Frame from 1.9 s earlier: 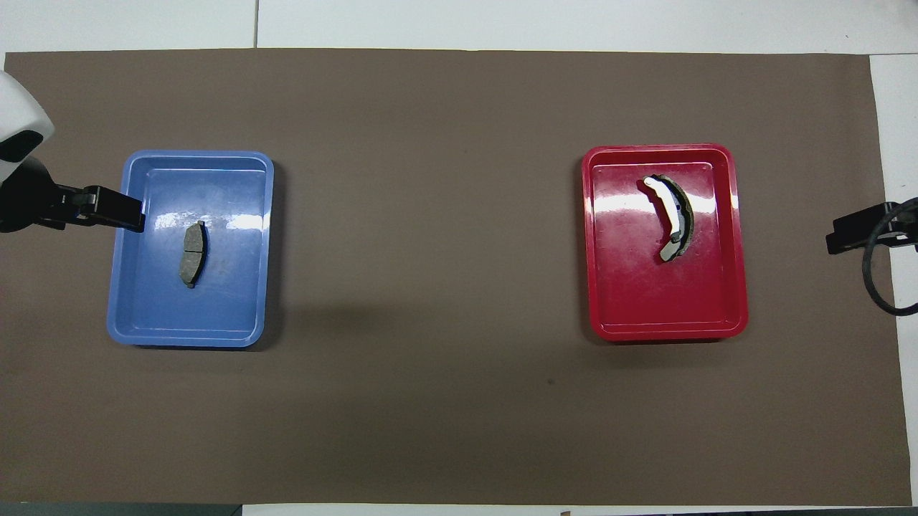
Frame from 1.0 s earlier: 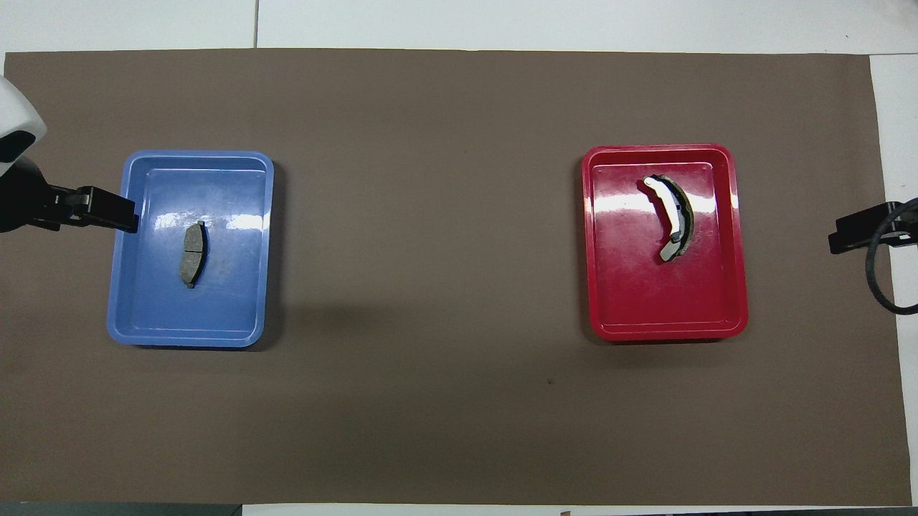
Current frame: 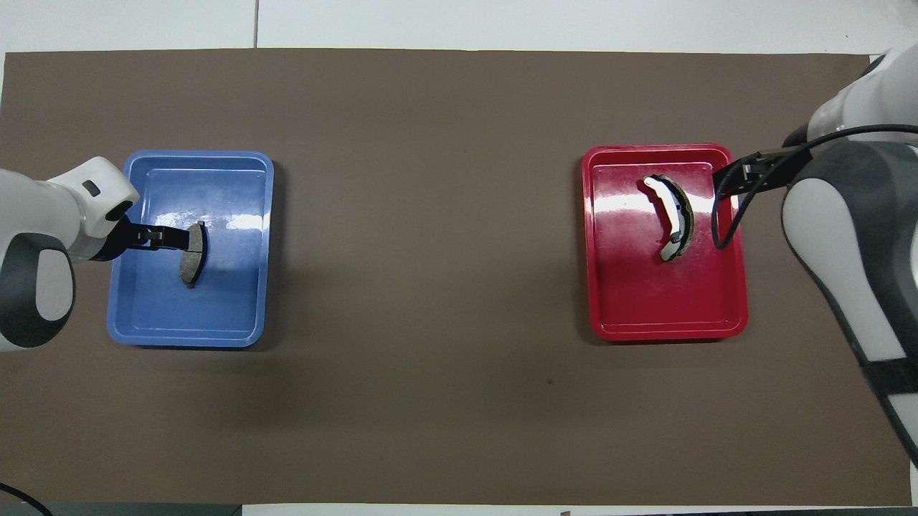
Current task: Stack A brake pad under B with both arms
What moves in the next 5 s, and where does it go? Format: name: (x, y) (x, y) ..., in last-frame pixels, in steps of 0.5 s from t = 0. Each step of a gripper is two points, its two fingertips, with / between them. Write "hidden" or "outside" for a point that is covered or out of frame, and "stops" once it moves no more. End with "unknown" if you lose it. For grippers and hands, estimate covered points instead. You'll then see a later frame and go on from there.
small grey brake pad: (194, 254) (194, 254) (194, 254) (193, 251) (190, 246) (209, 214) (333, 217) hidden hidden hidden hidden
robot's left gripper: (182, 241)/(128, 240) (211, 256)/(163, 255) (210, 256)/(176, 255) (204, 255)/(179, 254) (199, 246)/(177, 246) (203, 215)/(180, 217) (347, 208)/(322, 210) (468, 244)/(444, 245) (484, 256)/(463, 257) (484, 255)/(463, 256) (490, 244)/(446, 249)
robot's right gripper: (781, 187)/(716, 193) (720, 206)/(665, 211) (699, 216)/(649, 220) (693, 217)/(650, 223) (698, 217)/(657, 223) (697, 218)/(661, 223) (696, 218)/(662, 223) (693, 219)/(664, 223) (689, 219)/(668, 222) (698, 210)/(676, 214) (703, 205)/(679, 209)

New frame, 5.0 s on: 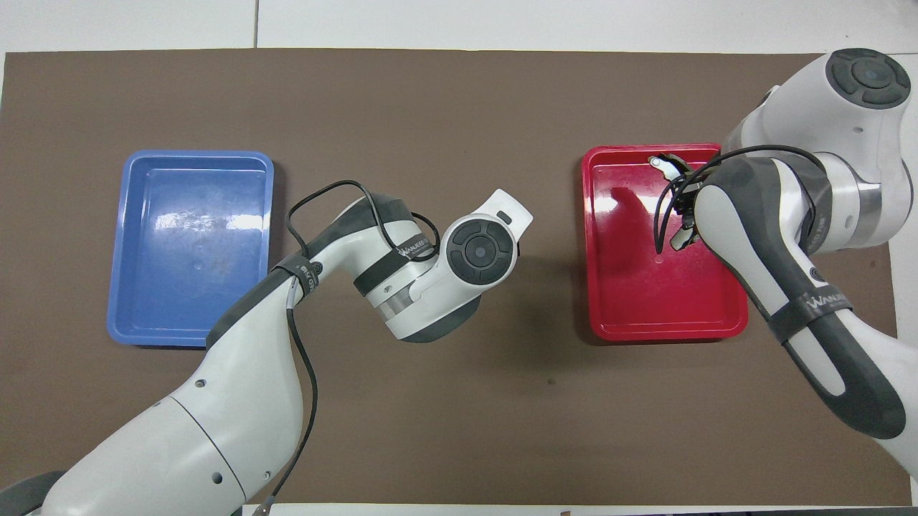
long curved brake shoe: (678, 202) (661, 209) (562, 228) (511, 239) (494, 247) (480, 256) stops
robot's left gripper: (490, 246)/(447, 250) (439, 216)/(383, 221) (270, 172)/(198, 177) (108, 179)/(26, 183) (93, 189)/(8, 194) (91, 191)/(5, 195) (93, 194)/(6, 198) (96, 198)/(11, 202) stops
robot's right gripper: (702, 204)/(679, 208) (685, 211)/(662, 215) (577, 234)/(553, 236) (529, 247)/(506, 249) (508, 254)/(486, 254) (499, 262)/(478, 262) (495, 261)/(474, 262) (495, 264)/(474, 264) (507, 253)/(464, 252) (606, 220)/(546, 220) (777, 228)/(704, 232)

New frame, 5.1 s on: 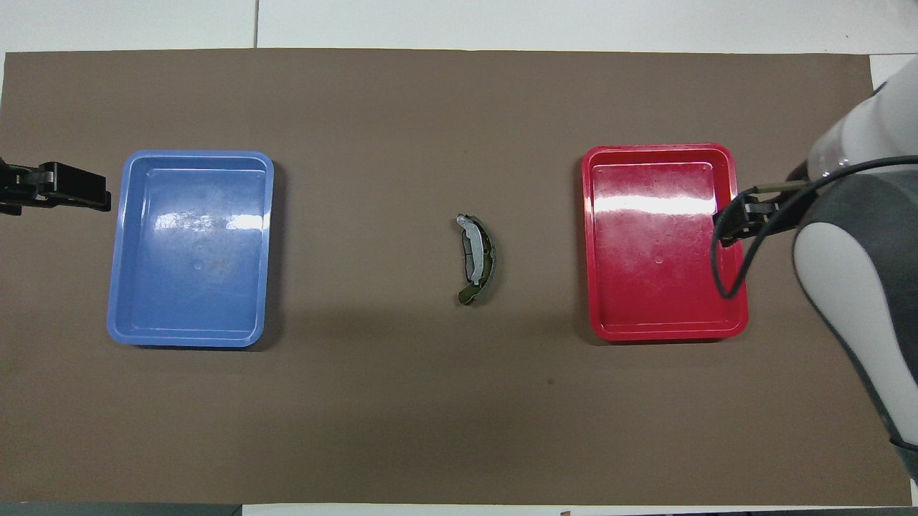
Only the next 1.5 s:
robot's left gripper: (99, 199)/(14, 204) (102, 201)/(17, 205) (103, 202)/(19, 206) (112, 210)/(30, 214)
robot's right gripper: (792, 231)/(718, 236) (909, 266)/(826, 270) outside/(845, 276) outside/(843, 262)

